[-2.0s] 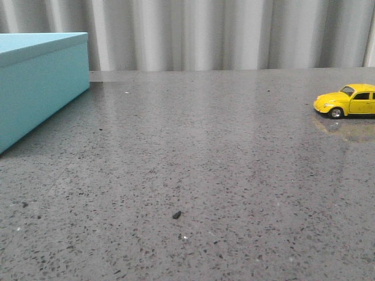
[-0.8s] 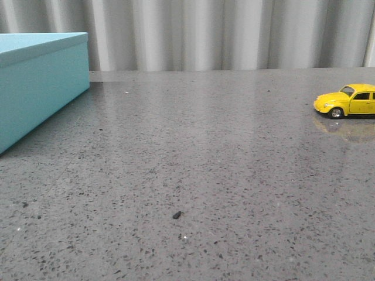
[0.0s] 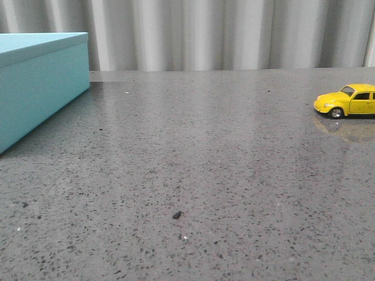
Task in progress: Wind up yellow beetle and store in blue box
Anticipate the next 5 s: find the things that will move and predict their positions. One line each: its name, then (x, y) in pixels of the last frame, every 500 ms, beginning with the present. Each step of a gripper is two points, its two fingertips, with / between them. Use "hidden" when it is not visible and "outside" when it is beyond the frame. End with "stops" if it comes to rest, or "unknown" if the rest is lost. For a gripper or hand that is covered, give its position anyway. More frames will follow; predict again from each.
robot's right gripper: outside outside outside outside outside outside outside (346, 58)/(346, 58) (336, 74)/(336, 74) (334, 84)/(334, 84) (334, 86)/(334, 86)

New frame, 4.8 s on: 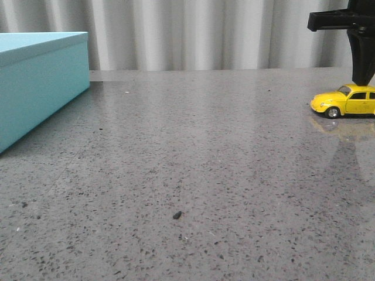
yellow toy beetle car: (354, 101) (371, 101) (374, 101) (355, 101) (250, 102) (217, 103) (184, 104) stops
robot's left gripper: outside outside outside outside outside outside outside outside outside (163, 2)/(176, 15) (183, 53)/(192, 69)
robot's right gripper: (334, 86)/(334, 86) (347, 87)/(347, 87) (374, 87)/(374, 87) outside (372, 11)/(372, 11) outside outside outside stops

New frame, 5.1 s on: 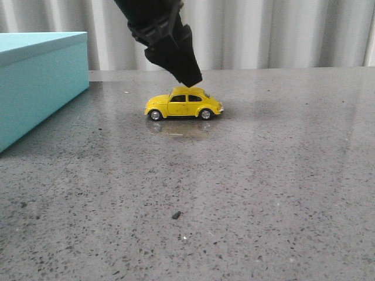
yellow toy beetle car: (184, 104) (184, 104) (184, 104) (186, 104) (186, 99) (193, 42) hidden hidden hidden (0, 52) hidden
robot's left gripper: (186, 58)/(195, 74) (182, 84)/(189, 101) (185, 96)/(192, 114) (186, 100)/(192, 113) (188, 96)/(193, 107) (192, 37)/(198, 44) outside outside outside/(12, 60) (11, 69)/(25, 67) (9, 65)/(26, 62)

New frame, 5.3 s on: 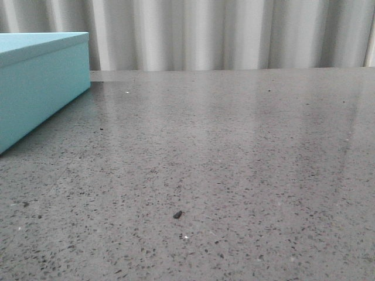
robot's left gripper: (3, 16)/(5, 15) outside outside outside outside outside outside outside outside outside outside

